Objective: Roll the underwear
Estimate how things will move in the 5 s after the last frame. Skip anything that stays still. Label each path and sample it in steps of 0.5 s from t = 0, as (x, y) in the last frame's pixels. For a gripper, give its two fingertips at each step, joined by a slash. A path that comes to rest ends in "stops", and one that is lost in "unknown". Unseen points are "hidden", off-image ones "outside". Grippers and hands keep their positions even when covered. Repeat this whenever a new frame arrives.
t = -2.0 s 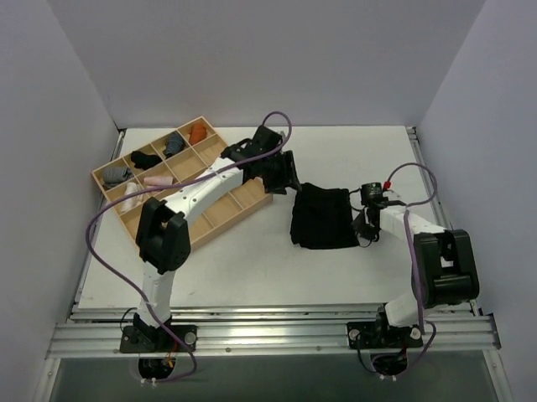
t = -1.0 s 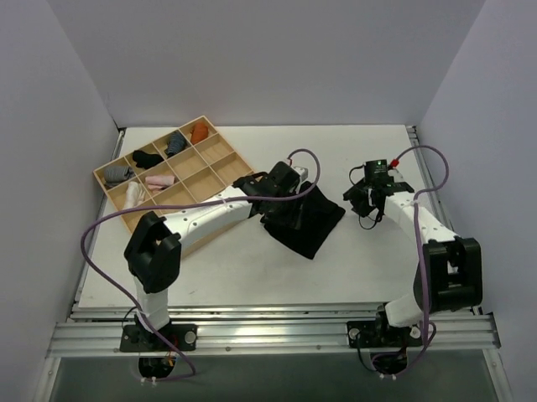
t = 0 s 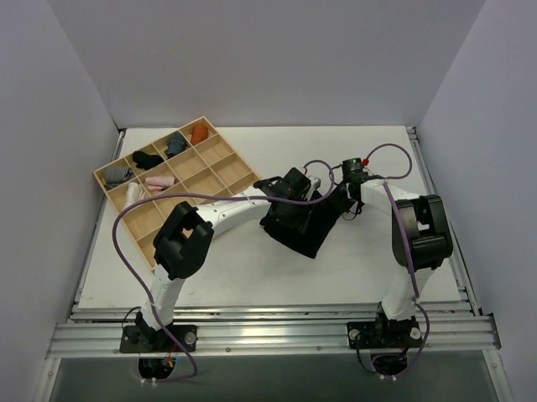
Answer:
black underwear: (304, 221) (303, 222) (304, 224) (304, 225) (308, 229) (315, 236) stops
robot's left gripper: (295, 226)/(306, 231) (295, 230)/(306, 234) (297, 236)/(297, 236) (296, 221)/(296, 221) (304, 231)/(304, 231) (316, 251)/(316, 251) (324, 257)/(333, 260) (325, 247)/(334, 249) (329, 244)/(337, 246) (330, 247)/(330, 247) (332, 244)/(332, 244)
robot's right gripper: (328, 204)/(332, 207) (331, 208)/(333, 210) (333, 210)/(335, 211) (332, 189)/(334, 191) (341, 203)/(343, 205) (350, 223)/(352, 225) (354, 218)/(356, 220) (353, 213)/(359, 218) (358, 232)/(360, 233) (352, 249)/(354, 251) (348, 247)/(350, 249)

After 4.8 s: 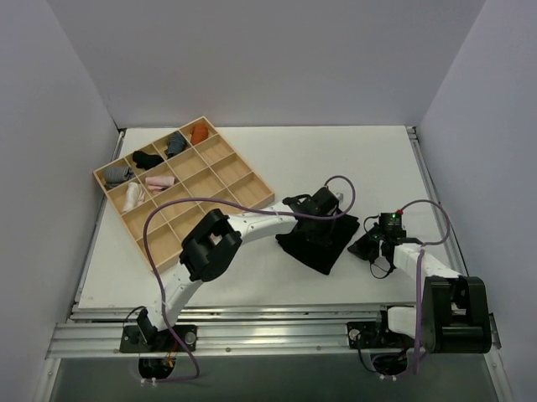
robot's left gripper: (330, 247)/(330, 247) (334, 245)/(334, 245) (339, 250)/(339, 250) (335, 254)/(339, 255) (293, 228)/(303, 228) (270, 239)/(279, 239) (272, 241)/(282, 240) (283, 238)/(286, 237) (281, 243)/(287, 242) (284, 240)/(288, 239) (286, 240)/(286, 240)
robot's right gripper: (349, 248)/(351, 249) (347, 245)/(349, 247) (346, 242)/(348, 244) (350, 244)/(355, 251) (342, 250)/(348, 257) (327, 259)/(333, 264) (327, 264)/(333, 269) (325, 263)/(331, 267) (325, 216)/(336, 226) (320, 193)/(331, 202) (320, 201)/(323, 202)

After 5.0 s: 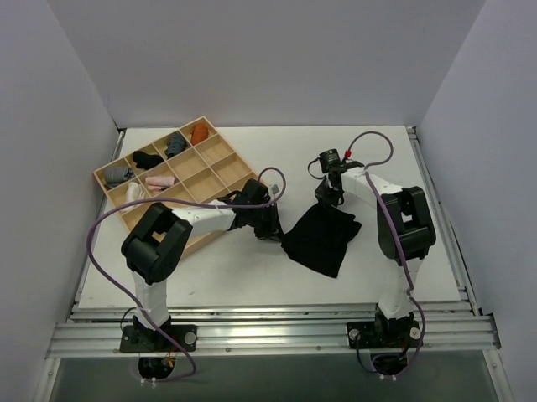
robot's left gripper: (286, 240)/(286, 240) (284, 241)/(284, 241) (283, 219)/(290, 219) (327, 243)/(334, 245) (324, 253)/(332, 256) (325, 254)/(334, 256) (328, 256)/(331, 257) (323, 255)/(323, 255) (328, 243)/(328, 243) (342, 243)/(342, 243) (345, 258)/(345, 258)
robot's right gripper: (321, 202)/(323, 203) (322, 192)/(324, 194) (334, 184)/(342, 190) (349, 202)/(357, 208) (348, 209)/(355, 215) (348, 213)/(353, 217) (348, 214)/(352, 217) (350, 212)/(352, 214) (349, 207)/(351, 208) (355, 208)/(357, 210) (362, 214)/(364, 215)

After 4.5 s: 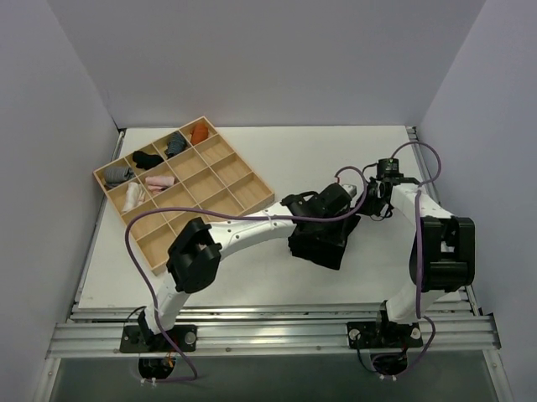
robot's left gripper: (343, 243)/(343, 243) (345, 259)/(345, 259) (343, 262)/(345, 263) (336, 256)/(350, 261) (300, 220)/(315, 220) (272, 236)/(284, 235) (287, 241)/(297, 241) (292, 243)/(298, 243) (294, 250)/(294, 250) (290, 251)/(295, 251) (303, 213)/(310, 212)
robot's right gripper: (355, 210)/(357, 211) (362, 214)/(364, 215) (365, 214)/(368, 216) (365, 215)/(371, 220) (335, 222)/(341, 226) (336, 241)/(341, 245) (336, 242)/(341, 245) (330, 208)/(335, 212) (327, 209)/(332, 212) (326, 208)/(331, 211) (349, 201)/(354, 205)

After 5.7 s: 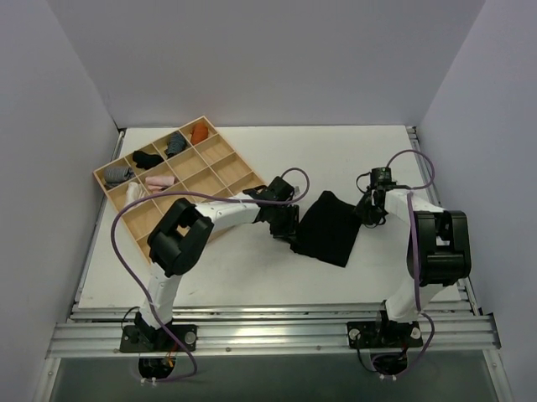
black underwear: (328, 229) (328, 229) (328, 229) (328, 229) (328, 232) (328, 239) (328, 240) (328, 241) (328, 244) (326, 249) (324, 253)
robot's left gripper: (293, 242)/(299, 242) (292, 229)/(301, 229) (314, 237)/(322, 238) (317, 248)/(325, 250) (331, 240)/(340, 243) (329, 260)/(339, 265) (326, 271)/(337, 278) (325, 272)/(330, 275) (328, 281)/(328, 281) (330, 275)/(330, 275) (323, 270)/(323, 270)
robot's right gripper: (355, 218)/(360, 222) (357, 214)/(365, 220) (360, 213)/(369, 220) (357, 210)/(366, 217) (362, 219)/(364, 221) (365, 230)/(367, 232) (365, 234)/(367, 236) (363, 235)/(365, 237) (370, 240)/(372, 243) (381, 245)/(384, 247) (363, 228)/(366, 230)

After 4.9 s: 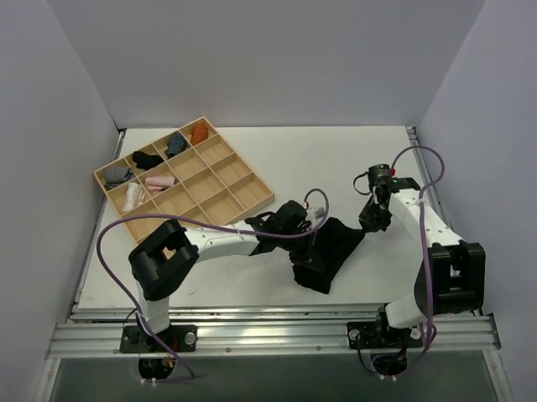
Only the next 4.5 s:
black underwear: (325, 254) (321, 250) (316, 250) (314, 248) (309, 249) stops
robot's left gripper: (324, 269)/(324, 269) (317, 266)/(317, 266) (314, 270)/(314, 270) (299, 247)/(303, 247) (293, 224)/(296, 223) (289, 230)/(292, 229) (289, 229)/(292, 228) (278, 225)/(283, 224) (277, 233)/(282, 232) (277, 233)/(282, 232)
robot's right gripper: (366, 229)/(368, 230) (350, 216)/(353, 218) (342, 215)/(345, 216) (332, 213)/(335, 214) (322, 208)/(325, 209) (309, 205)/(312, 206) (297, 208)/(300, 208) (299, 211)/(302, 212) (291, 213)/(294, 213) (282, 222)/(289, 223)

